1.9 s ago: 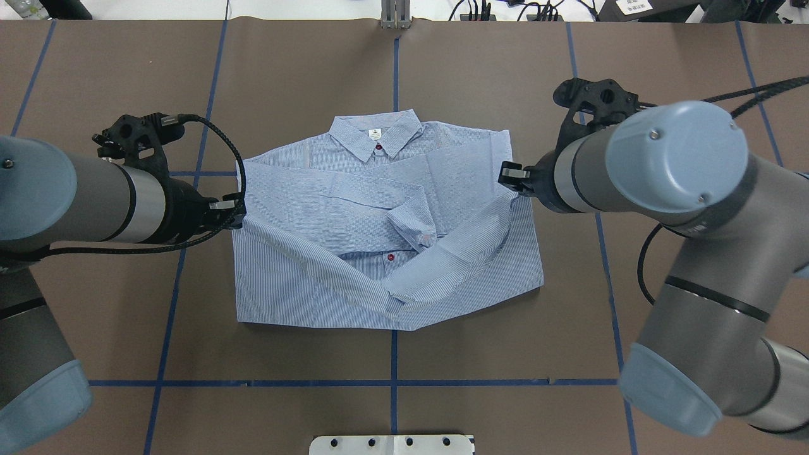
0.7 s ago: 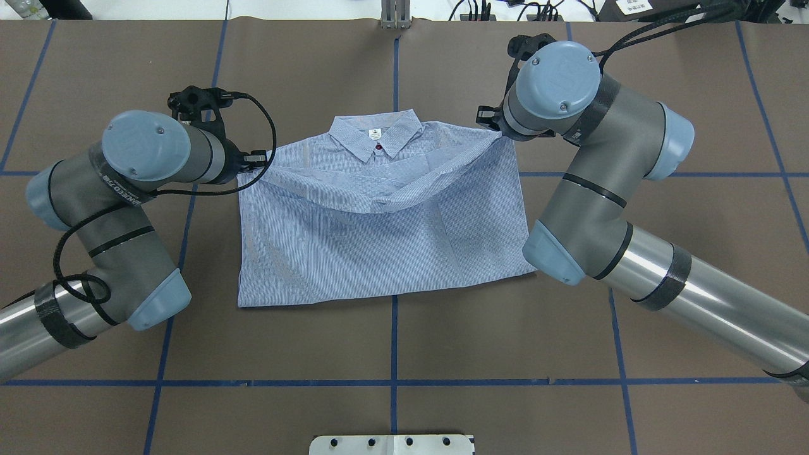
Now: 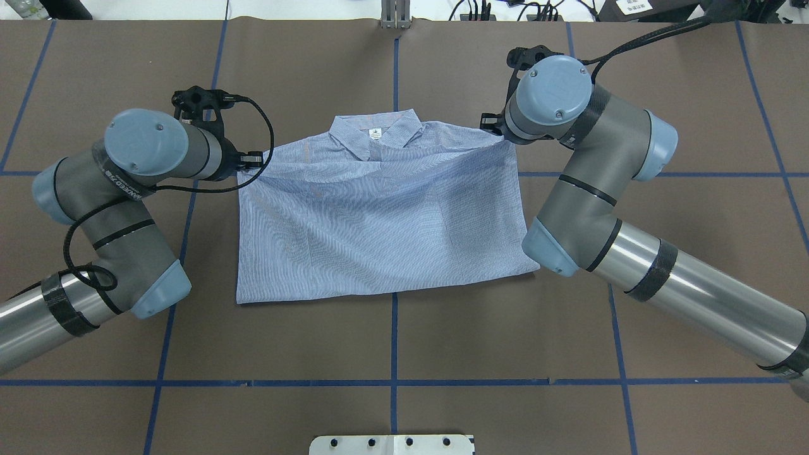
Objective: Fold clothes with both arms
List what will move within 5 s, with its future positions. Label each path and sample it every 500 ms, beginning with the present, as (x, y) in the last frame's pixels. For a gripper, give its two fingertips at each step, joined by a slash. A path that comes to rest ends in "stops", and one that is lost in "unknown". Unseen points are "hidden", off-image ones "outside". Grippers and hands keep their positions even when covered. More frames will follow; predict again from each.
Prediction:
robot's left gripper: (246, 166)/(247, 165) (242, 163)/(244, 163) (218, 157)/(251, 159) (201, 195)/(243, 193) (224, 262)/(265, 259) (235, 283)/(274, 280) (244, 284)/(269, 283) (256, 285)/(257, 285) (249, 287)/(249, 286) stops
robot's right gripper: (509, 135)/(509, 135) (509, 138)/(509, 138) (494, 122)/(523, 127) (516, 116)/(564, 121) (524, 119)/(571, 123) stops

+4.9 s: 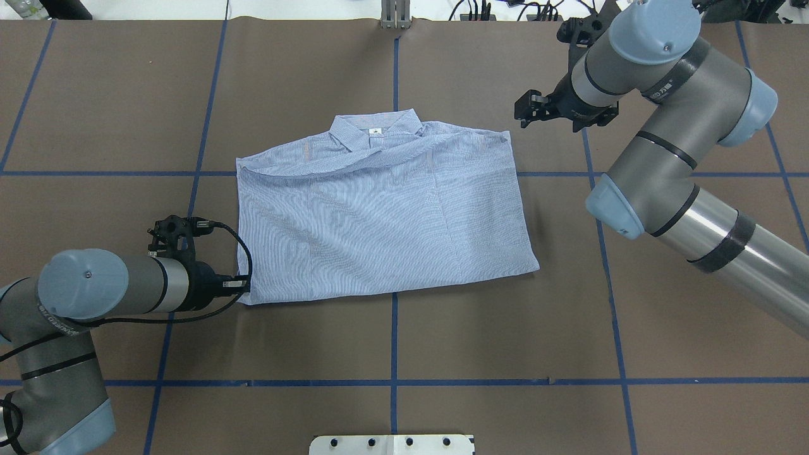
light blue striped shirt: (384, 210) (384, 210) (384, 210) (378, 207) (364, 204) (348, 195) (330, 179) (322, 173) stops
robot's left gripper: (248, 286)/(249, 286) (247, 283)/(247, 283) (245, 283)/(245, 283) (236, 269)/(236, 269) (205, 232)/(205, 232) (197, 165)/(198, 165) (195, 108)/(195, 108) (191, 78)/(204, 82) (162, 72)/(203, 80) (155, 76)/(197, 84) (155, 78)/(196, 87)
robot's right gripper: (524, 124)/(571, 128) (524, 124)/(571, 128) (524, 124)/(571, 128) (523, 125)/(571, 128) (521, 126)/(569, 129) (519, 126)/(567, 130) (520, 126)/(568, 130) (507, 131)/(554, 136) (442, 169)/(488, 182) (428, 210)/(467, 223) (427, 221)/(456, 230)

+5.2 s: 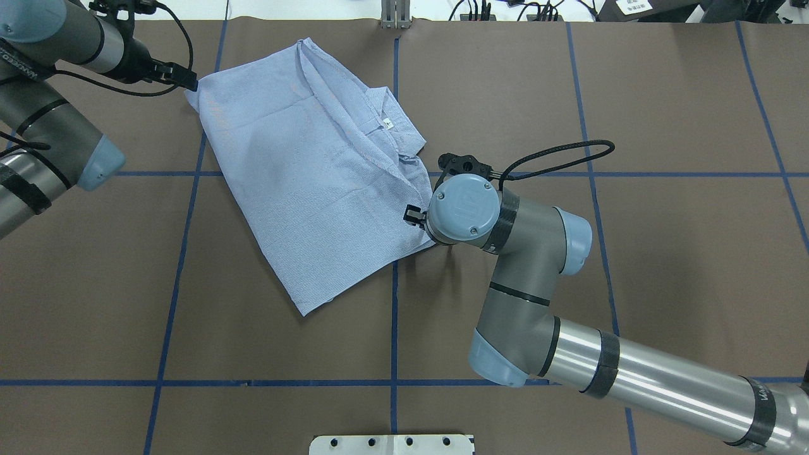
light blue striped shirt: (320, 172) (320, 172) (320, 172) (320, 172) (329, 183) (340, 208) stops
robot's left gripper: (155, 79)/(196, 87) (155, 79)/(196, 88) (153, 81)/(194, 90) (153, 80)/(194, 89) (157, 80)/(198, 88) (173, 91)/(214, 95) (208, 164)/(248, 165) (228, 243)/(269, 235) (238, 292)/(283, 283) (261, 330)/(306, 320) (280, 353)/(314, 345)
robot's right gripper: (426, 225)/(454, 234) (425, 229)/(449, 237) (429, 232)/(442, 236) (434, 233)/(435, 233) (446, 248)/(447, 248) (439, 294)/(440, 294) stops

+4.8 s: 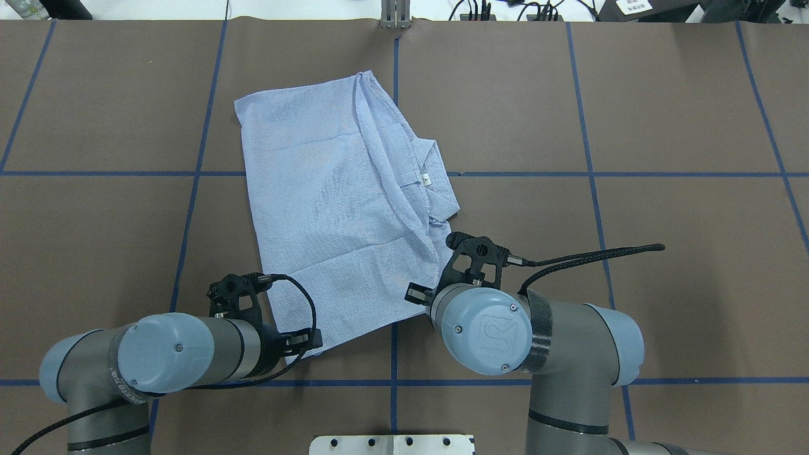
light blue striped shirt: (343, 212) (343, 212) (343, 212) (343, 212) (343, 213) (346, 222) (367, 260) (376, 270) (365, 244) (370, 227) (365, 219)
robot's left gripper: (274, 350)/(318, 340) (281, 355)/(309, 348) (283, 355)/(304, 350) (288, 354)/(301, 351) (298, 353)/(298, 353) (308, 355)/(309, 355) (302, 370)/(302, 370) (291, 367)/(291, 367) (285, 269)/(285, 269) (269, 191)/(269, 191) (288, 156)/(288, 156)
robot's right gripper: (438, 299)/(440, 300) (438, 299)/(440, 299) (439, 299)/(440, 299) (439, 299)/(440, 300) (439, 297)/(440, 297) (444, 296)/(445, 296) (468, 330)/(469, 330) (482, 333)/(483, 333) (454, 247)/(455, 248) (444, 179)/(445, 179) (420, 145)/(421, 146)

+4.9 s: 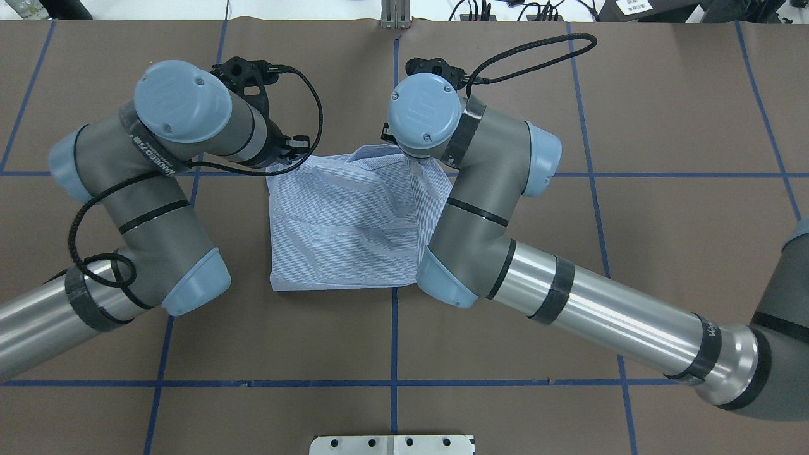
robot's left gripper: (287, 158)/(287, 158) (282, 150)/(283, 150) (281, 148)/(282, 148) (238, 121)/(273, 123) (127, 77)/(175, 96) outside outside outside outside outside outside
robot's right gripper: (420, 148)/(421, 148) (419, 138)/(420, 138) (411, 137)/(420, 138) (397, 106)/(436, 111) (501, 82)/(552, 80) (700, 114)/(753, 99) outside outside outside stops

